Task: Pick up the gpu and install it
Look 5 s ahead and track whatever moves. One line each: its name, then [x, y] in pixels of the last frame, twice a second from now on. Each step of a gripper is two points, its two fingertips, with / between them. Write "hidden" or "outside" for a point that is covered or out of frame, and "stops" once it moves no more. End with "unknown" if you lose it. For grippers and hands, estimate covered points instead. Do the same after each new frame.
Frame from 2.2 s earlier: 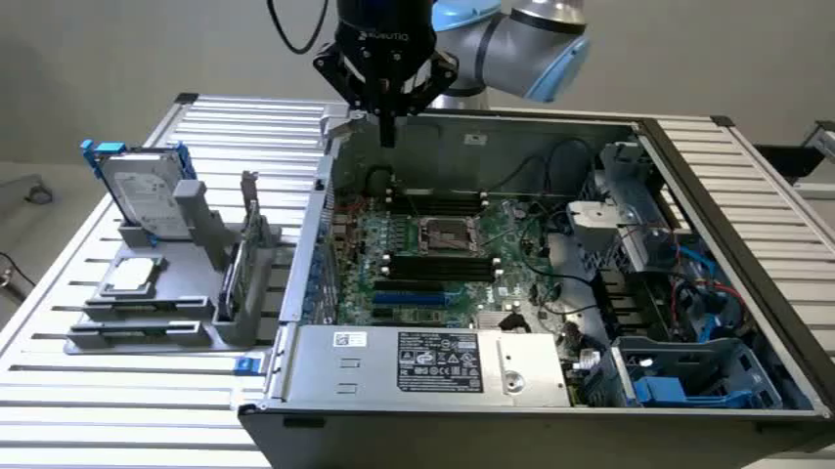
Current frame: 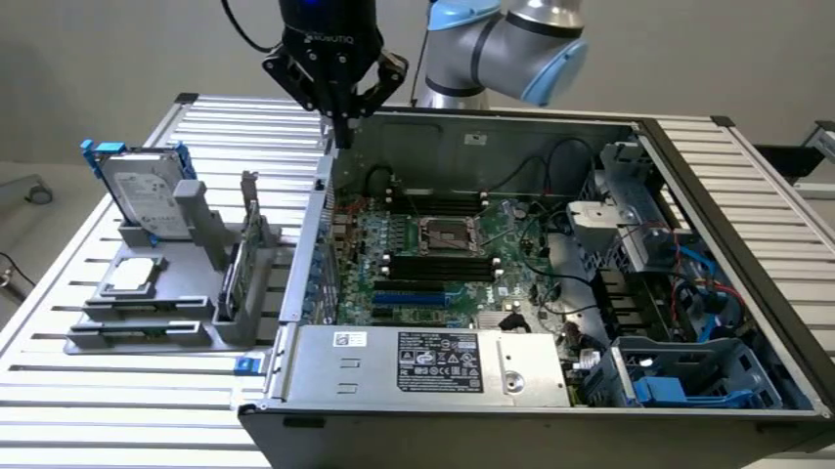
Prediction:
gripper: [347, 144]/[346, 144] [325, 148]/[324, 148] [303, 152]/[303, 152] [283, 157]/[282, 157] [262, 161]/[261, 161] [242, 166]/[241, 166] [230, 169]/[229, 169] [229, 170]/[228, 170] [227, 171]/[227, 171] [227, 172]/[224, 172] [235, 174]/[215, 174]

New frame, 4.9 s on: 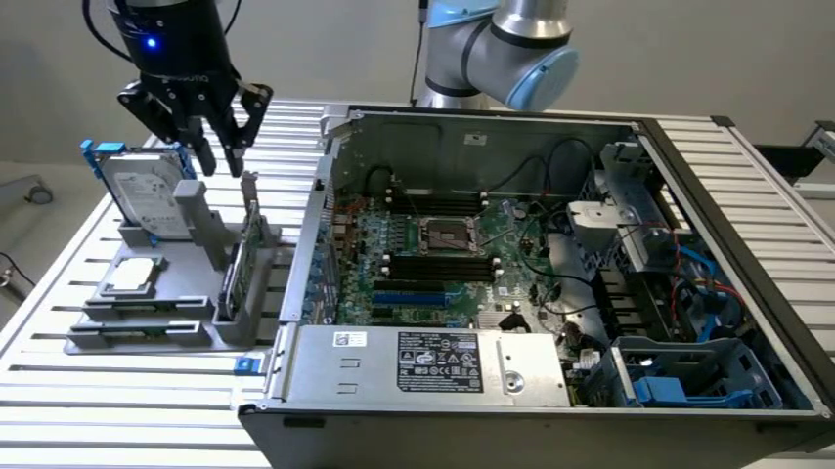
gripper: [235, 173]/[216, 173] [237, 181]/[211, 181] [237, 191]/[211, 191] [237, 200]/[211, 200] [238, 207]/[212, 208] [239, 215]/[213, 216] [239, 223]/[214, 224] [240, 230]/[215, 231] [240, 235]/[216, 237] [242, 240]/[218, 242] [245, 245]/[221, 247]

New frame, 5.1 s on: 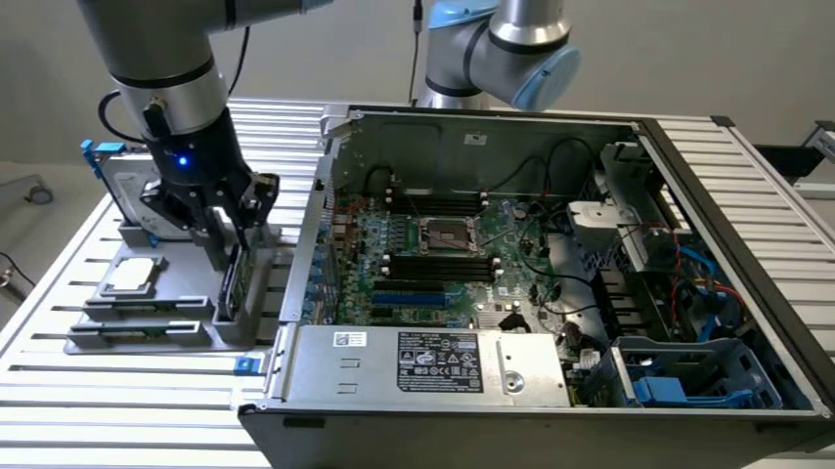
graphics card: [240, 267] [240, 267] [240, 267] [240, 267] [240, 267] [239, 268] [239, 270] [239, 270] [237, 265] [233, 256] [229, 248]

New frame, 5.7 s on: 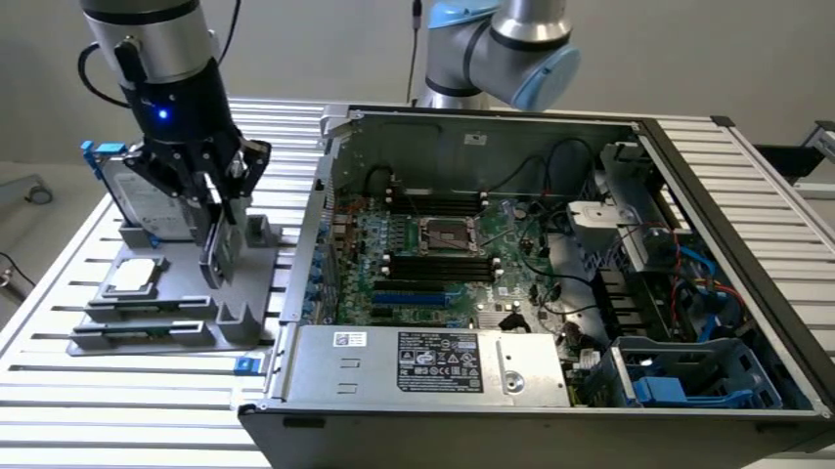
graphics card: [224, 236] [222, 222] [220, 208] [218, 194] [234, 178] [249, 162] [267, 153] [286, 151] [309, 152] [333, 155] [360, 164]
gripper: [233, 220]/[217, 221] [227, 205]/[210, 206] [222, 189]/[205, 190] [227, 173]/[209, 173] [243, 156]/[224, 156] [259, 138]/[240, 138] [277, 128]/[258, 127] [297, 127]/[278, 126] [319, 127]/[300, 126] [344, 131]/[325, 130] [369, 139]/[351, 138]

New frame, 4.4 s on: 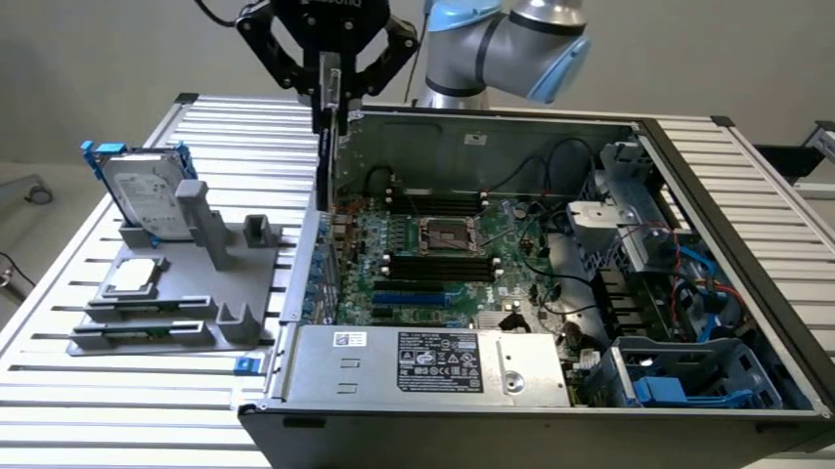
graphics card: [327, 154] [355, 162] [381, 171] [395, 180] [408, 187] [421, 193] [433, 200] [449, 206] [459, 210] stops
gripper: [339, 130]/[319, 128] [364, 138]/[346, 137] [388, 146]/[370, 145] [405, 155]/[387, 153] [413, 162]/[396, 161] [424, 169]/[408, 168] [437, 177]/[421, 175] [455, 184]/[438, 182] [467, 190]/[451, 189] stops

